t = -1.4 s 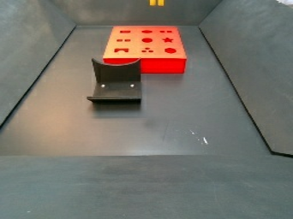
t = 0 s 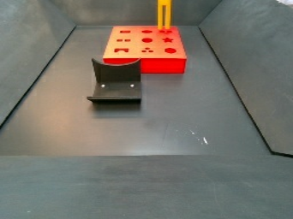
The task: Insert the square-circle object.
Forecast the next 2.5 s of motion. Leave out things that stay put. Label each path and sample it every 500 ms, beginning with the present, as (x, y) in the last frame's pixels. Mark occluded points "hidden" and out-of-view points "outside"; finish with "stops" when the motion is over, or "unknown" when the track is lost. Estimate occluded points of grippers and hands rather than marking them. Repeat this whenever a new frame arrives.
yellow square-circle peg: (164, 7) (166, 10) (166, 13) (165, 15) stops

